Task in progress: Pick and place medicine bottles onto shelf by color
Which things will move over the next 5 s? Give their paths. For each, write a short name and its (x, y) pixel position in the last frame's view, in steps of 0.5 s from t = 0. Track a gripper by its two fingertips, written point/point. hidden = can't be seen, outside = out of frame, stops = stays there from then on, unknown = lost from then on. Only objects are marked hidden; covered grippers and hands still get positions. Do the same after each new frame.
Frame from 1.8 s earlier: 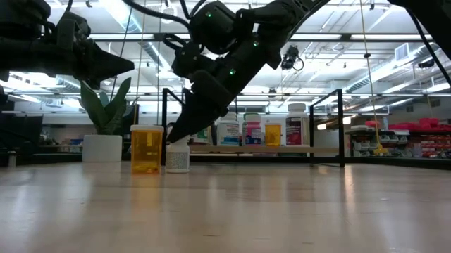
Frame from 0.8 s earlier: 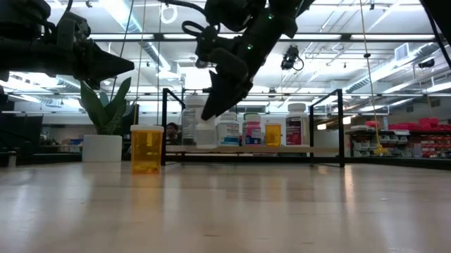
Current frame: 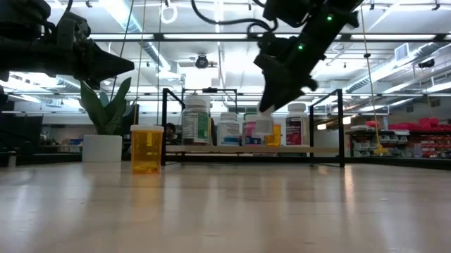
small white medicine bottle: (264, 118) (287, 120) (305, 123) (307, 127) (308, 131) stops
robot's right gripper: (261, 111)/(269, 112) (283, 114)/(295, 114) (301, 117)/(314, 116) (301, 120)/(314, 120) (304, 128)/(317, 128) (302, 126)/(315, 126) (303, 127)/(318, 126) (301, 125)/(318, 124) (298, 109)/(314, 107) (238, 71)/(250, 76) (192, 61)/(200, 71)

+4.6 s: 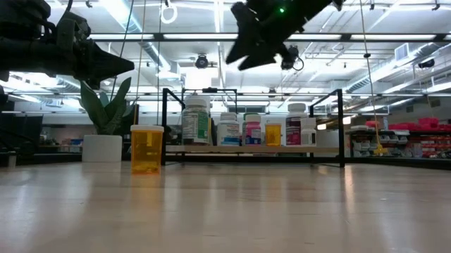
amber pill bottle with white cap: (147, 149) (147, 149) (147, 149) (147, 149) (147, 149) (148, 149) (150, 148) (158, 146) (166, 143) (174, 144) (188, 143)
robot's right gripper: (227, 64)/(239, 70) (186, 63)/(194, 73) (143, 67)/(152, 77) (121, 99)/(136, 109) (126, 120)/(141, 124) (133, 131)/(146, 133) (138, 134)/(148, 136) (142, 136)/(152, 137) (157, 129)/(166, 131) (166, 136)/(175, 136) (178, 133)/(187, 133)

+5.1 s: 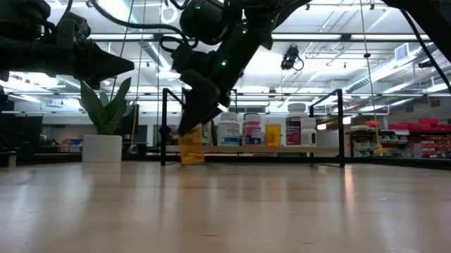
amber pill bottle with white cap: (190, 143) (220, 137) (262, 127) (273, 128) (276, 131) stops
robot's right gripper: (181, 133)/(189, 133) (211, 128)/(219, 129) (254, 115)/(264, 116) (263, 120)/(274, 120) (268, 123)/(279, 123) (268, 124)/(280, 124) (268, 125)/(281, 124) (260, 116)/(274, 116) (260, 110)/(270, 110) (265, 112)/(268, 112) (267, 115)/(269, 115)

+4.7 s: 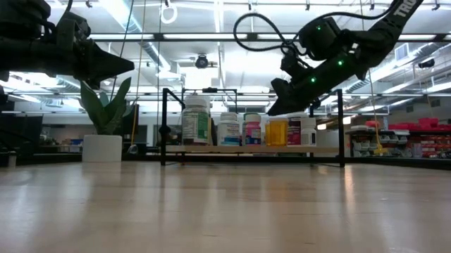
robot's right gripper: (268, 114)/(270, 114) (268, 118)/(270, 118) (270, 120)/(272, 120) (271, 121)/(273, 121) (271, 120)/(273, 120) (270, 117)/(271, 117) (281, 106)/(281, 106) (292, 126)/(292, 126) (296, 134)/(296, 134) (291, 129)/(291, 129) (288, 131)/(288, 131)

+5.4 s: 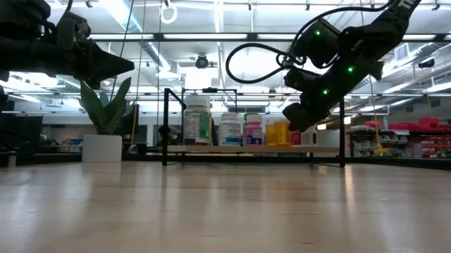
robot's right gripper: (290, 130)/(290, 130) (284, 129)/(285, 129) (271, 86)/(271, 86) (310, 48)/(310, 48) (327, 53)/(327, 53) (340, 49)/(340, 49) (342, 61)/(342, 61) (340, 65)/(339, 67) stops

